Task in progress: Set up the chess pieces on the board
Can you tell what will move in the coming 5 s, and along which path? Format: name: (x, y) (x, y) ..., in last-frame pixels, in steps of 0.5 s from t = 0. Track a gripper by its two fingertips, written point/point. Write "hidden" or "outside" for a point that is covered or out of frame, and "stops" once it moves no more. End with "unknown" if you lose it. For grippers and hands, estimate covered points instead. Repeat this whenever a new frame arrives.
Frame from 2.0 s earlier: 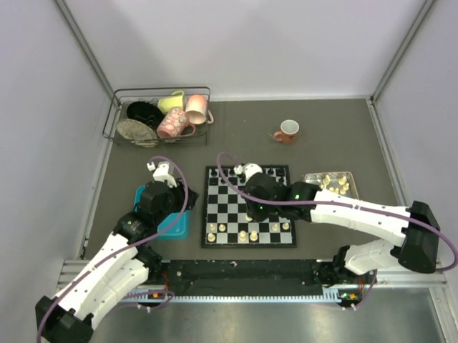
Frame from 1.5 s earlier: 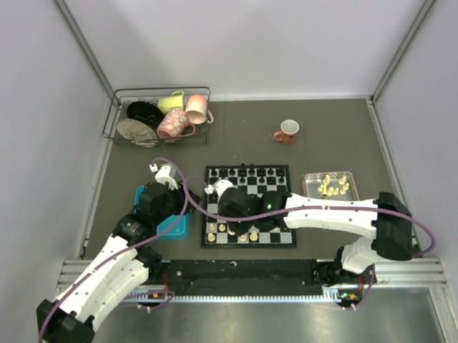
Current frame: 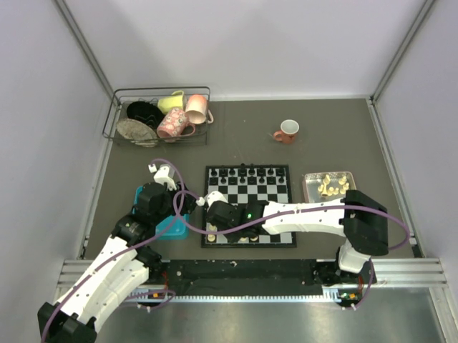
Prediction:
robot's right gripper: (229, 234)/(230, 234) (230, 234)/(230, 234) (229, 237)/(233, 233) (229, 237)/(234, 231) (264, 186)/(275, 182) (322, 179)/(332, 182) (322, 181)/(335, 184) (327, 175)/(337, 176) (324, 177)/(333, 178) (324, 177)/(330, 178) (328, 178)/(328, 178)

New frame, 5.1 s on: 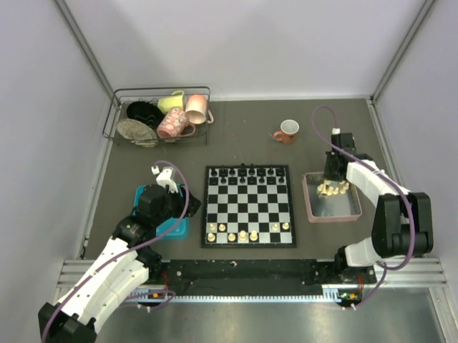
white knight: (327, 182) (319, 170) (274, 205) hidden hidden hidden hidden hidden hidden hidden hidden
robot's left gripper: (191, 202)/(202, 202) (192, 202)/(202, 202) (192, 202)/(202, 202) (192, 203)/(202, 202) (185, 198)/(195, 196) stops
robot's right gripper: (330, 178)/(330, 178) (323, 168)/(323, 168) (272, 205)/(272, 205) (255, 222)/(255, 222) (226, 222)/(226, 222) (222, 231)/(222, 231) (222, 233)/(222, 233) stops

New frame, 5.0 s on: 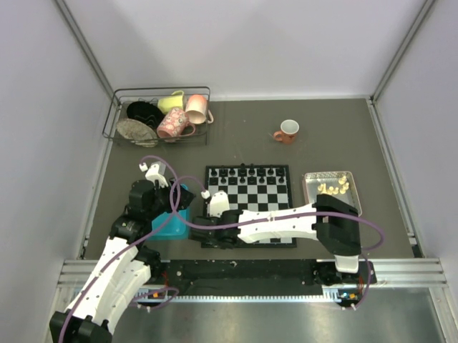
robot's right gripper: (223, 235)/(223, 235) (223, 235)/(223, 235) (221, 234)/(223, 234) (220, 235)/(223, 234) (219, 235)/(224, 233) (219, 232)/(224, 230) (223, 220)/(240, 216) (267, 192)/(284, 192) (301, 170)/(322, 173) (325, 163)/(345, 171) (326, 167)/(343, 175)

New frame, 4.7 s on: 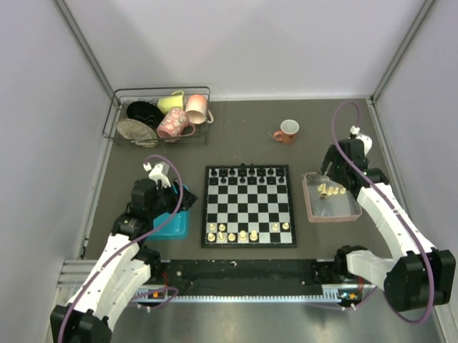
white rook: (331, 191) (331, 191) (331, 191) (331, 191) (331, 191) (331, 192) (329, 178) (287, 206) (288, 236) (287, 238) hidden
robot's right gripper: (324, 169)/(342, 177) (333, 167)/(347, 174) (336, 177)/(344, 182) (327, 183)/(337, 190) (328, 186)/(334, 190) (331, 189)/(333, 190) (332, 175)/(334, 176) (288, 201)/(289, 201) (287, 234)/(289, 233) stops

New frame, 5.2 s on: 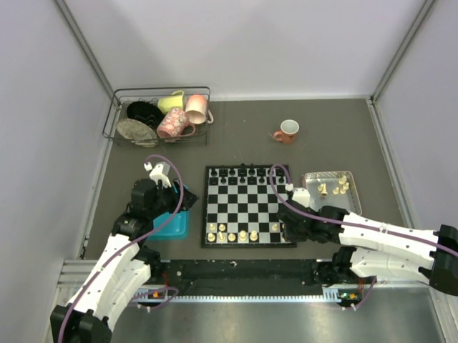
white bishop: (342, 180) (342, 180) (342, 180) hidden (342, 180) (342, 180) (342, 180) (342, 180) (337, 179) (326, 175) (289, 196)
robot's right gripper: (285, 235)/(287, 235) (284, 235)/(288, 235) (281, 233)/(291, 233) (311, 184)/(321, 188) (346, 180)/(352, 185) (347, 178)/(351, 182) (345, 176)/(349, 179) (345, 176)/(347, 178) (346, 175)/(347, 176) (330, 170)/(331, 171) (283, 195)/(284, 195)

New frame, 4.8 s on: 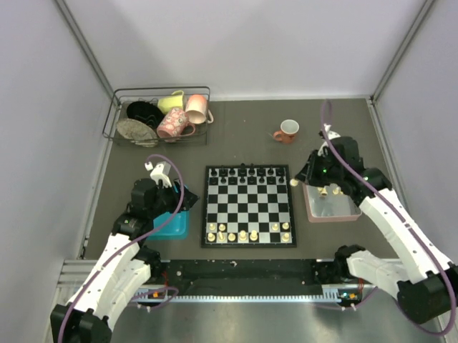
white bishop: (294, 182) (282, 216) (270, 232) (265, 234) stops
robot's right gripper: (297, 178)/(298, 178) (279, 216)/(280, 216) (270, 227)/(271, 227) (265, 228)/(266, 228) (265, 231)/(266, 230) (264, 232)/(265, 232) (262, 232)/(265, 231) (262, 232)/(265, 232) stops

